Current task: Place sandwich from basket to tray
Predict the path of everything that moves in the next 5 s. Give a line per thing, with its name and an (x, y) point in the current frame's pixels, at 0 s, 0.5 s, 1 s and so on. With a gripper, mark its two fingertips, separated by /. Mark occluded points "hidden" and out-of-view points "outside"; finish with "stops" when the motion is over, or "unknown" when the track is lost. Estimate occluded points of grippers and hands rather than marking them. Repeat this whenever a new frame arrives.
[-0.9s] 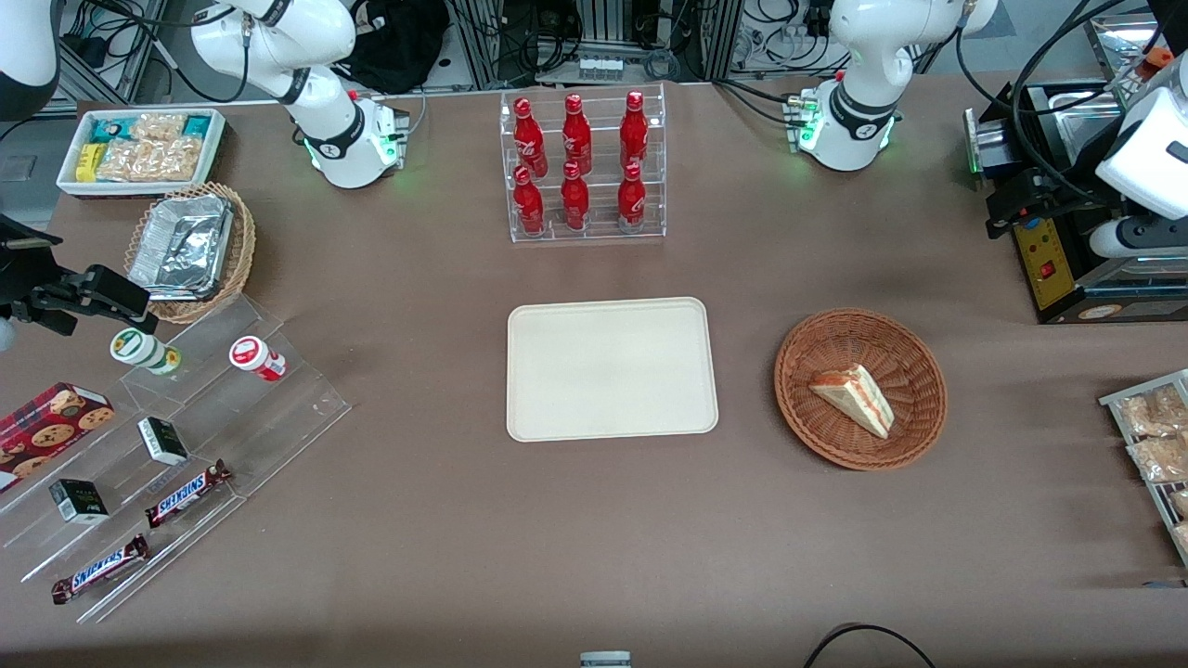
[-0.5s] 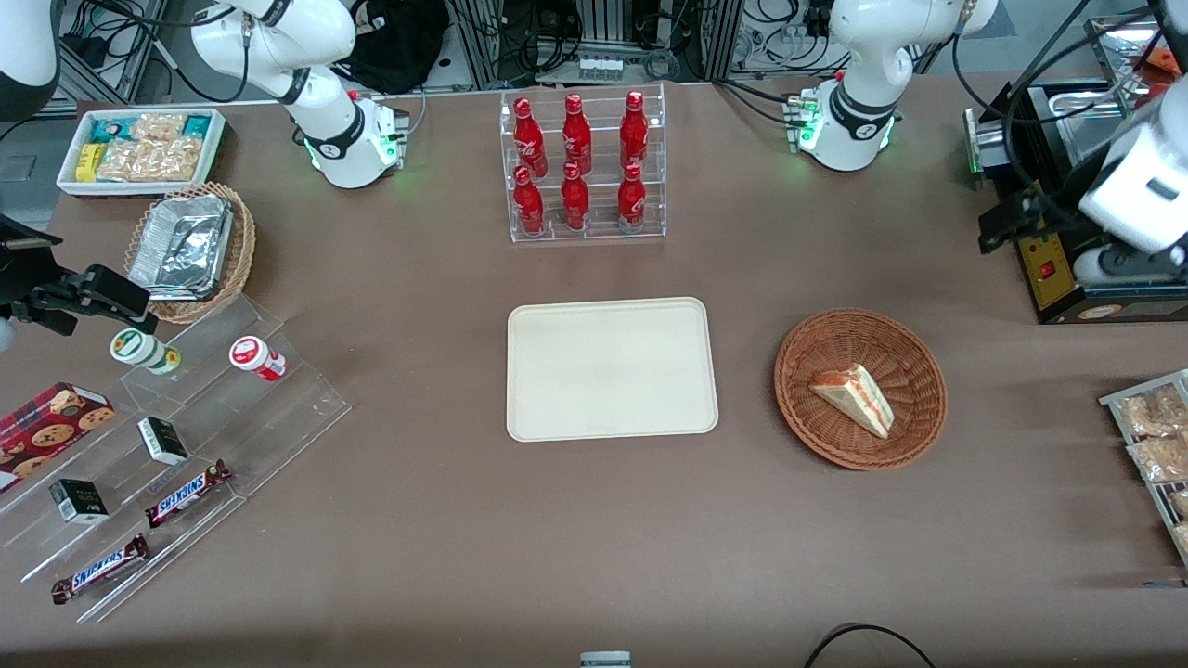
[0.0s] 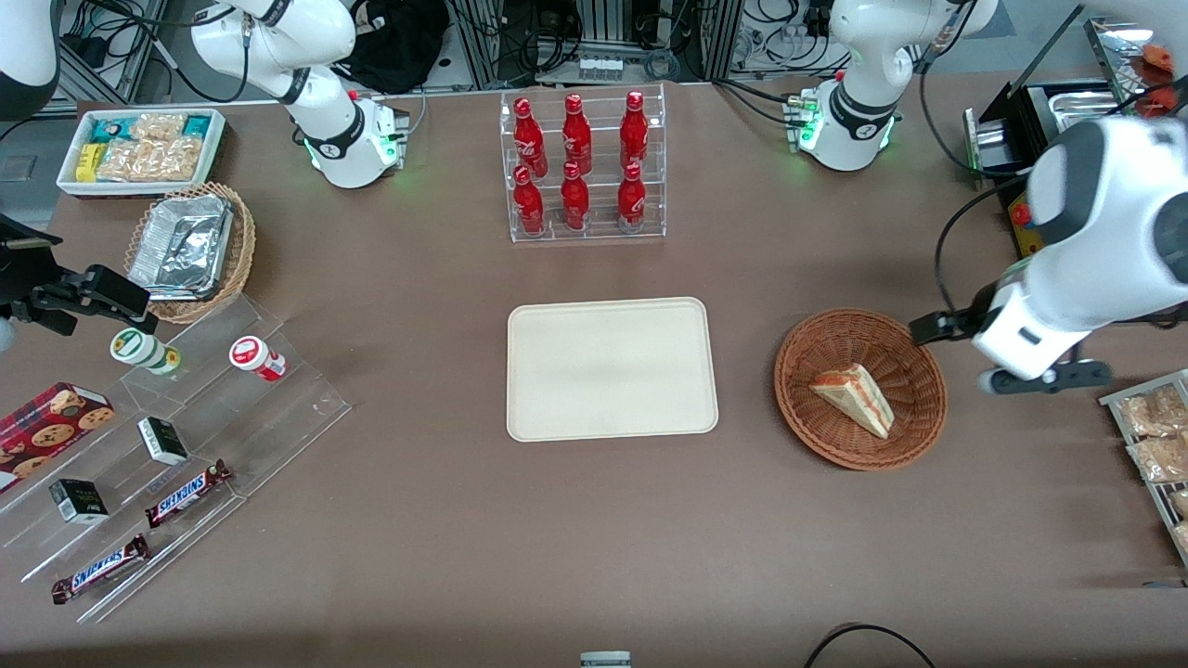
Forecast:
triangular sandwich: (856, 397) (856, 397) (856, 397) (856, 397) (856, 405) (875, 389) (809, 366) (682, 369) (624, 369) (605, 364) (607, 365)
gripper: (918, 339)/(982, 332) (864, 375)/(907, 343) (848, 388)/(879, 352) (836, 400)/(864, 365) (843, 398)/(855, 382) (865, 380)/(872, 372) (795, 342)/(805, 336) (666, 331)/(674, 329) (617, 332)/(625, 331) (600, 331)/(607, 330) (602, 333)/(612, 332)

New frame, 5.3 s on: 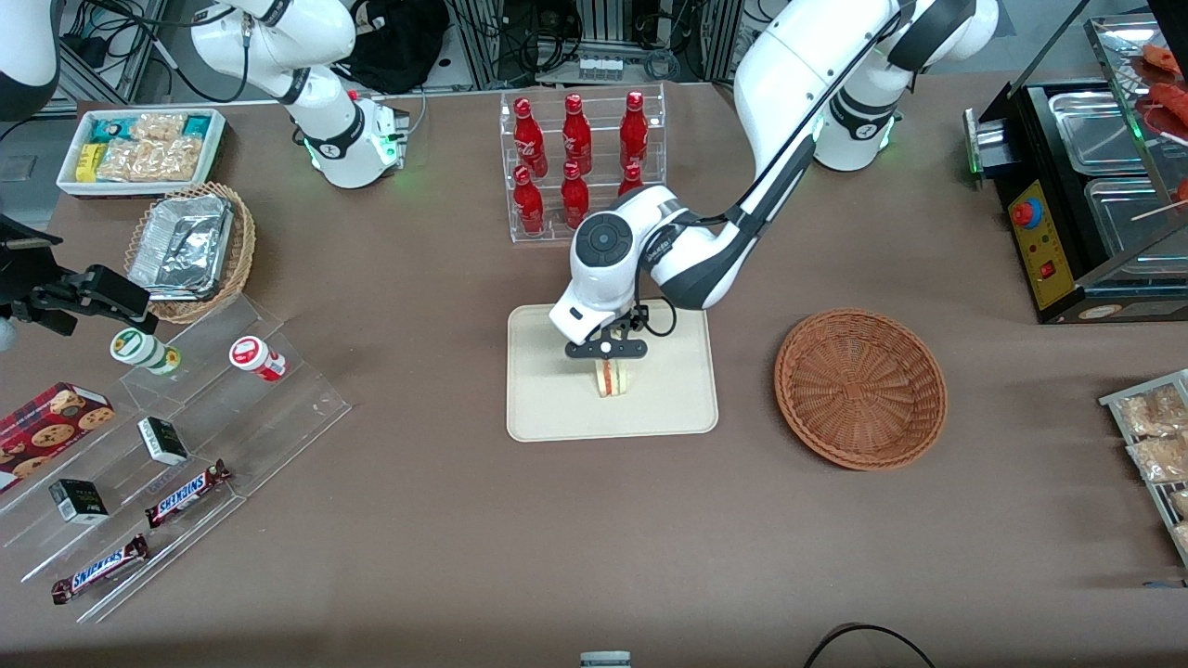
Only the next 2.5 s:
gripper: (590, 334)/(621, 333) (613, 303)/(668, 296) (750, 268)/(815, 248) (907, 205)/(984, 183) (978, 196)/(1060, 182) (1030, 197)/(1114, 190)

